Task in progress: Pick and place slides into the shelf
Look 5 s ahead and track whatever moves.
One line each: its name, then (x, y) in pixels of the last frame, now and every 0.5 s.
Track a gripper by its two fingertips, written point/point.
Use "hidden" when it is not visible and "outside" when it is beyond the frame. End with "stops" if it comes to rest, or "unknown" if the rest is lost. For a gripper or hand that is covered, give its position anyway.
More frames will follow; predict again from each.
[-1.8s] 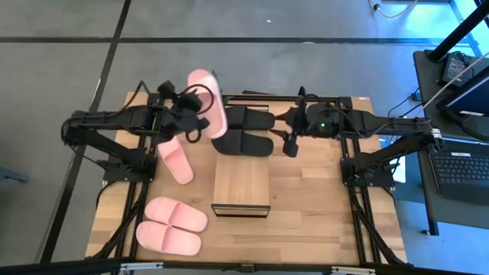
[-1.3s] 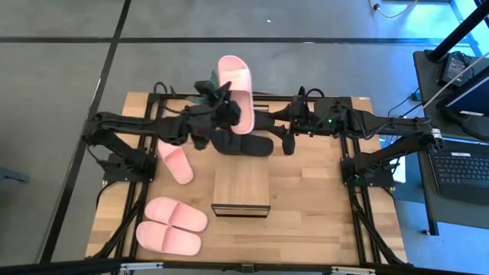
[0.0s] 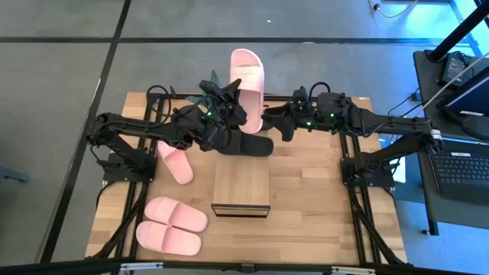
pink slide sandal: (248, 90) (247, 88) (246, 85) (244, 84) (258, 70) (291, 78) (308, 126) (301, 160) (289, 166) (286, 157) (286, 157)
robot's left gripper: (241, 79)/(241, 79) (241, 78)/(241, 78) (239, 74)/(239, 74) (240, 75)/(243, 78) (221, 76)/(232, 86) (205, 97)/(214, 110) (209, 120)/(214, 132) (213, 129)/(215, 142) stops
robot's right gripper: (262, 116)/(265, 110) (258, 117)/(261, 112) (253, 119)/(255, 114) (253, 118)/(254, 115) (259, 105)/(261, 103) (303, 105)/(304, 103) (327, 144)/(329, 143) (315, 176)/(316, 174) (307, 174)/(308, 172) (305, 165)/(309, 159) (309, 164)/(313, 157)

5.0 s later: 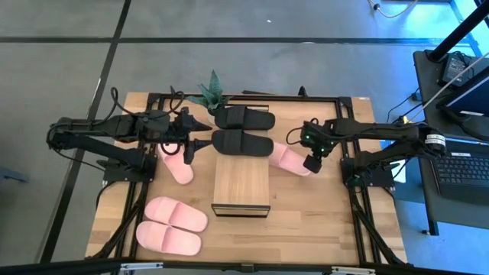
pink slide sandal: (286, 157) (286, 157) (285, 157) (284, 155) (282, 145) (276, 138) (269, 136) hidden hidden hidden hidden
robot's right gripper: (309, 164)/(313, 157) (307, 168)/(317, 166) (307, 170)/(315, 171) (303, 168)/(306, 169) (304, 152)/(304, 152) (297, 141)/(297, 141) (285, 140)/(285, 140) (275, 137)/(275, 137) (273, 138)/(275, 139) (272, 139)/(277, 140) (286, 140)/(292, 140)

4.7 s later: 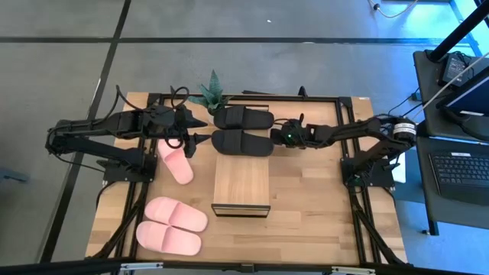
robot's left gripper: (208, 125)/(211, 136) (208, 126)/(211, 136) (206, 124)/(210, 134) (181, 135)/(188, 144) (171, 145)/(178, 153) (167, 148)/(174, 156) (167, 150)/(174, 158) (174, 143)/(182, 152) (204, 150)/(210, 161) (212, 161)/(217, 172) (214, 165)/(217, 176)
robot's right gripper: (274, 139)/(280, 140) (294, 137)/(300, 137) (297, 123)/(301, 120) (298, 120)/(302, 116) (298, 117)/(303, 114) (298, 117)/(302, 114) (298, 117)/(302, 114) (298, 118)/(302, 114) (296, 120)/(300, 117) (284, 136)/(284, 129) (261, 155)/(261, 147)

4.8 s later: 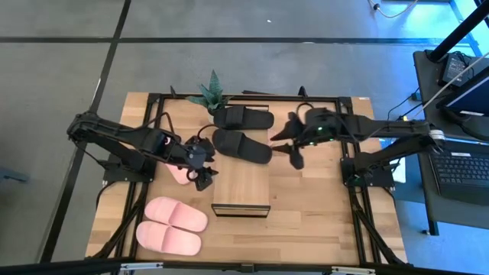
robot's left gripper: (214, 162)/(218, 173) (212, 168)/(214, 179) (209, 167)/(211, 179) (209, 167)/(211, 179) (209, 167)/(211, 179) (204, 166)/(208, 176) (180, 150)/(188, 158) (164, 152)/(173, 159) (165, 150)/(173, 156) (165, 150)/(169, 155) (167, 153)/(168, 153)
robot's right gripper: (271, 149)/(271, 141) (253, 160)/(254, 152) (250, 161)/(250, 154) (251, 161)/(251, 155) (251, 153)/(252, 147) (250, 150)/(251, 145) (278, 132)/(280, 126) (283, 130)/(285, 125) stops

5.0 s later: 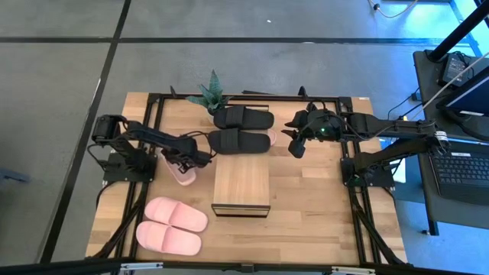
pink slide sandal: (176, 160) (181, 157) (184, 156) (182, 159) (181, 163) (181, 167) (193, 164) (212, 130) (235, 99) (246, 87) (248, 87)
robot's left gripper: (167, 153)/(168, 153) (173, 147)/(173, 147) (175, 148)/(175, 148) (174, 153)/(174, 153) (173, 162)/(173, 162) (171, 170)/(171, 170) (188, 169)/(188, 169) (201, 120)/(201, 120) (231, 81)/(231, 81) (236, 72)/(236, 72) (237, 72)/(237, 72)
robot's right gripper: (283, 131)/(285, 126) (283, 131)/(285, 126) (283, 131)/(285, 126) (283, 131)/(285, 126) (283, 131)/(285, 126) (283, 131)/(285, 126) (283, 130)/(285, 125) (273, 134)/(275, 126) (265, 129)/(270, 118) (255, 126)/(262, 118) (251, 125)/(257, 118)

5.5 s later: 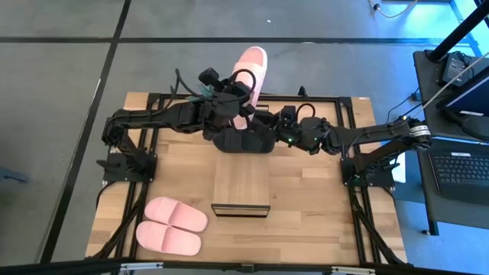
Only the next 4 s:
pink slide sandal: (248, 87) (248, 87) (248, 87) (246, 86) (244, 86) (254, 77) (286, 79) (301, 105) (312, 138)
robot's left gripper: (237, 72)/(237, 72) (237, 72)/(237, 72) (237, 73)/(237, 73) (236, 72)/(237, 74) (238, 78)/(241, 81) (227, 87)/(239, 100) (203, 118)/(211, 131) (189, 130)/(197, 141) (207, 167)/(204, 182)
robot's right gripper: (249, 123)/(255, 116) (242, 125)/(250, 115) (239, 120)/(247, 113) (243, 116)/(244, 114) (242, 118)/(243, 116) (257, 108)/(259, 106) (292, 110)/(294, 108) (315, 129)/(317, 127) (330, 154)/(332, 153)

